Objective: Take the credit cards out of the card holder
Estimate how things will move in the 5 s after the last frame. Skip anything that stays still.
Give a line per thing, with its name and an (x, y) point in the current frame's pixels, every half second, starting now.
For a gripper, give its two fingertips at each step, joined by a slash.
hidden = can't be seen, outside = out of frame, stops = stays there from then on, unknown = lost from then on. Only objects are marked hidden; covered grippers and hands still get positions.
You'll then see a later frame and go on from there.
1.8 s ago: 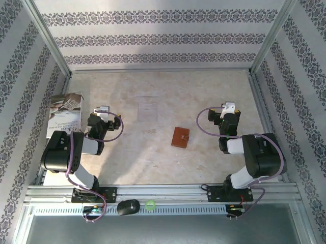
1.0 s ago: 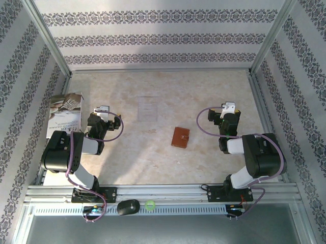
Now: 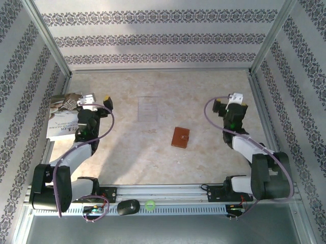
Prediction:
clear acrylic card stand: (148, 109) (148, 109) (148, 109) (148, 109) (148, 109) (148, 109) (155, 109) (165, 108) stops
robot's left gripper: (87, 100)/(106, 97) (83, 105)/(91, 93) (110, 100)/(115, 93) (134, 120)/(142, 117) (131, 108)/(141, 107) (136, 108)/(147, 108) (150, 114)/(158, 114) (154, 106)/(163, 106) (139, 104)/(151, 103) (131, 109)/(146, 107) (136, 113)/(150, 110)
robot's right gripper: (220, 100)/(238, 104) (225, 107)/(237, 119) (197, 127)/(210, 133) (189, 137)/(199, 140) (185, 132)/(196, 135) (186, 128)/(199, 132) (187, 128)/(199, 132) (183, 123)/(194, 127) (170, 109)/(181, 112) (163, 113)/(173, 115) (182, 122)/(191, 126)

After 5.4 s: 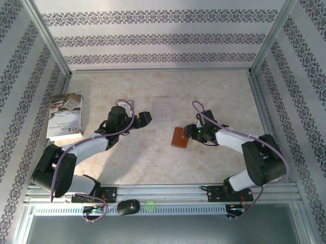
brown leather card holder: (180, 137) (178, 136) (170, 125) (161, 121) (154, 118) (149, 116) stops
robot's left gripper: (141, 117)/(151, 115) (142, 122)/(151, 120) (147, 120)/(155, 119) (151, 115)/(154, 116) (150, 113)/(150, 113) (144, 110)/(144, 110) stops
robot's right gripper: (185, 133)/(192, 136) (185, 132)/(185, 132) (176, 119)/(176, 119) (165, 113)/(165, 113) (162, 111)/(165, 112) (155, 115)/(165, 113) (148, 118)/(160, 114) (150, 115)/(156, 113) (152, 114)/(152, 114) (169, 113)/(170, 113) (163, 113)/(171, 111)

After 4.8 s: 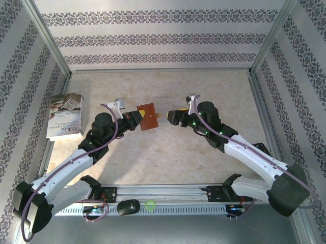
brown leather card holder: (148, 117) (150, 115) (150, 117) (151, 118) (160, 133) (163, 142) (161, 142) (167, 143) (164, 142) stops
robot's left gripper: (143, 112)/(143, 112) (145, 110)/(145, 110) (145, 112)/(145, 112) (146, 113)/(146, 113) (159, 135)/(160, 134) (150, 141)/(157, 138) (146, 137)/(154, 136) (148, 141)/(156, 139) (148, 139)/(157, 138) (135, 131)/(146, 128) (122, 133)/(135, 129)
robot's right gripper: (167, 113)/(177, 111) (157, 115)/(164, 114) (160, 112)/(164, 112) (164, 117)/(164, 117) (173, 139)/(173, 139) (170, 140)/(170, 140) (169, 138)/(169, 138) (186, 141)/(186, 141) (181, 135)/(191, 135) (161, 136)/(172, 133) (152, 146)/(164, 140)

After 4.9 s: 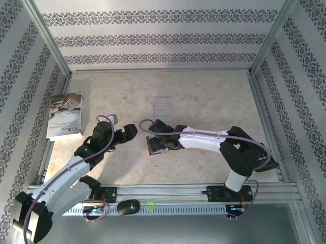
brown leather card holder: (162, 142) (162, 142) (161, 142) (160, 143) (162, 143) (165, 144) (163, 144) (164, 145) (169, 145) (172, 145) (167, 145)
robot's left gripper: (123, 132)/(135, 128) (124, 136)/(136, 132) (132, 139)/(140, 137) (142, 143)/(148, 142) (141, 143)/(149, 142) (142, 143)/(151, 142) (144, 143)/(151, 142) (147, 142)/(151, 142) (149, 143)/(152, 143) (148, 143)/(156, 143) (148, 143)/(156, 143)
robot's right gripper: (153, 145)/(165, 140) (153, 147)/(164, 142) (153, 145)/(160, 143) (153, 145)/(160, 143) (155, 145)/(162, 143) (156, 145)/(164, 143) (156, 146)/(161, 145) (155, 146)/(162, 144) (163, 146)/(172, 145) (170, 145)/(175, 145) (166, 143)/(167, 143)

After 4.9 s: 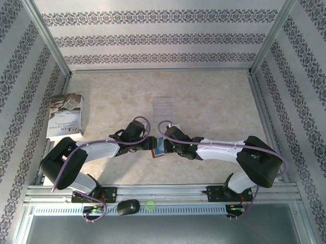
robot's left gripper: (149, 143)/(156, 143) (149, 144)/(155, 144) (149, 144)/(154, 144) (149, 143)/(156, 144) (147, 143)/(156, 143) (151, 145)/(159, 146) (151, 147)/(158, 148) (154, 140)/(163, 142) (156, 140)/(165, 144) (157, 143)/(163, 146) (157, 144)/(162, 146)
robot's right gripper: (166, 143)/(167, 143) (165, 144)/(168, 144) (174, 145)/(184, 146) (171, 136)/(179, 136) (172, 146)/(174, 146) (172, 139)/(176, 139) (181, 143)/(189, 144) (178, 142)/(184, 142) (175, 142)/(181, 142) (173, 143)/(178, 143) (168, 147)/(171, 147)

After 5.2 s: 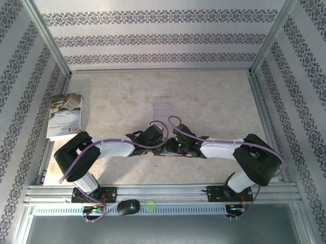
robot's right gripper: (167, 146)/(170, 147) (168, 144)/(171, 144) (168, 145)/(170, 146) (167, 146)/(169, 147) (166, 146)/(169, 147) (170, 146)/(173, 147) (171, 142)/(176, 142) (169, 144)/(172, 145) stops

